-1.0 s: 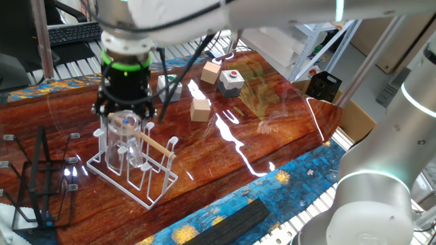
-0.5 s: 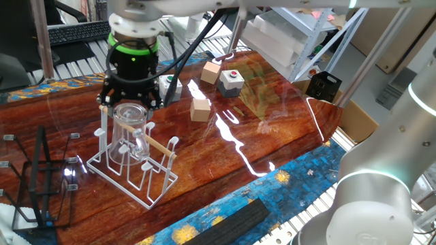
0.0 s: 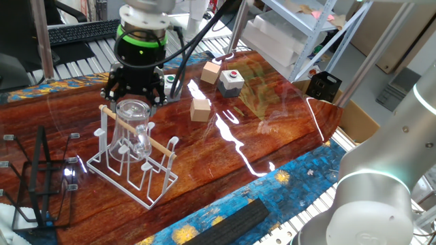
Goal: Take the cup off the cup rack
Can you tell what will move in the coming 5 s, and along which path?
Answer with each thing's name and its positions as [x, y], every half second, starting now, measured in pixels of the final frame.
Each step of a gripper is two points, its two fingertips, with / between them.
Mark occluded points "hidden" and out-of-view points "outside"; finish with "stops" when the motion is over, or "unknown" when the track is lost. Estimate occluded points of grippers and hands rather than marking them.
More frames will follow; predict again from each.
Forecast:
clear glass mug: [131, 131] [133, 129] [135, 126] [138, 121] [141, 115] [146, 108] [161, 99] [170, 96] [172, 96] stops
gripper: [115, 112]/[147, 116] [117, 110]/[149, 114] [120, 107]/[151, 112] [122, 102]/[153, 106] [124, 95]/[155, 99] [131, 91]/[161, 92] [146, 84]/[173, 83] [157, 83]/[182, 80] [162, 78]/[185, 74] [166, 82]/[187, 77] [162, 86]/[183, 81]

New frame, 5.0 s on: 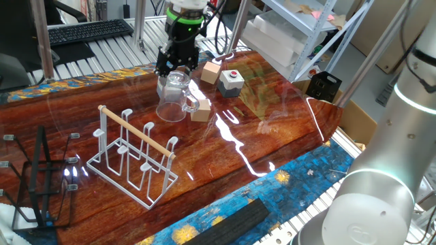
clear glass mug: [174, 97] [168, 103] [166, 108] [164, 113] [163, 117] [163, 118] stops
gripper: [162, 86]/[183, 81] [157, 93]/[178, 88] [154, 99]/[174, 94] [152, 104]/[172, 98] [152, 107]/[171, 102] [151, 109]/[170, 104] [151, 109]/[171, 104] [148, 108]/[173, 103] [149, 102]/[177, 96] [159, 95]/[181, 90] [165, 92]/[185, 86]

